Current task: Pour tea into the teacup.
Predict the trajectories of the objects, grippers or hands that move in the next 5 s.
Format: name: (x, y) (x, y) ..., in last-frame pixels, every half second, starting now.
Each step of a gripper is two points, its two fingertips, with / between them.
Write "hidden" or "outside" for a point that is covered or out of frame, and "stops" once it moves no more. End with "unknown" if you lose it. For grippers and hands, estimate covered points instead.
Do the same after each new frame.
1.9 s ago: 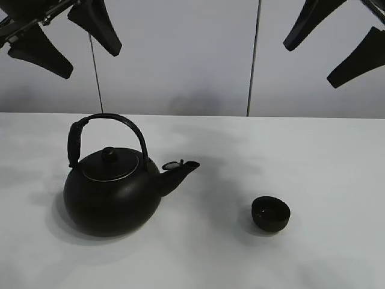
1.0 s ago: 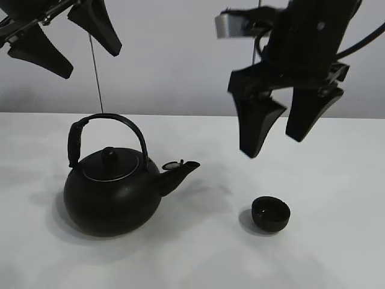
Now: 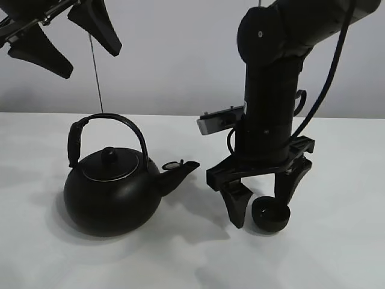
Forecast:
small black teacup: (271, 214) (260, 218) (236, 214) (213, 210) (205, 212) (204, 216) stops
right gripper: (239, 227)/(282, 206) (240, 233)/(267, 217) (216, 228)/(245, 214) (192, 223)/(222, 210) (184, 226)/(214, 212) (177, 214)/(219, 197) (219, 143)/(264, 133) outside outside outside outside

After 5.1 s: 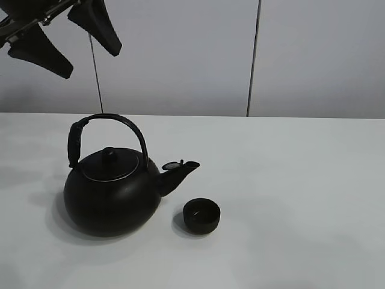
left gripper: (69, 74)/(117, 52) (69, 74)/(117, 51) (72, 60)/(119, 39) outside outside outside (15, 58)/(23, 62) (60, 113)/(68, 119) (80, 128)/(90, 137) (83, 130)/(92, 136) (86, 131)/(93, 134)

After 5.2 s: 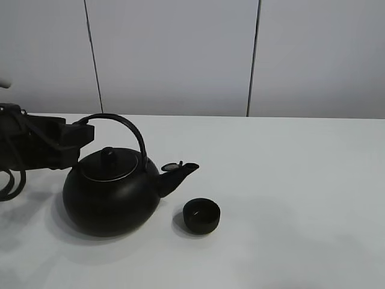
black teapot: (116, 183) (116, 183) (115, 171) (113, 156) (112, 141) (127, 154) (126, 168) (121, 175) (119, 174) stops
left gripper: (88, 132)/(93, 134) (86, 139)/(91, 142) (86, 126)/(90, 129) (86, 109)/(91, 111) (86, 91)/(91, 93) (107, 99)/(112, 102) (109, 111)/(114, 114) (106, 118)/(111, 121) (104, 118)/(109, 121) stops

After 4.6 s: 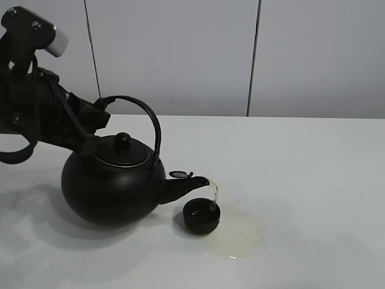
black teapot: (118, 173) (116, 175) (117, 165) (121, 156) (99, 161) (57, 183) (49, 186) (57, 192) (62, 196) (63, 198) (63, 199)
left gripper: (103, 117)/(108, 120) (103, 117)/(108, 121) (97, 113)/(102, 116) (95, 104)/(101, 106) (67, 108)/(71, 111) (23, 132)/(27, 135) (17, 134)/(22, 136) (26, 139)/(31, 142) (32, 143)/(37, 146) (34, 144)/(38, 148) (32, 143)/(41, 150)

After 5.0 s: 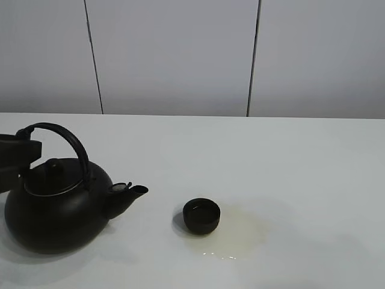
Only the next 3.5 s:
left gripper: (32, 143)/(41, 151) (2, 149)/(10, 161) outside outside outside outside outside outside

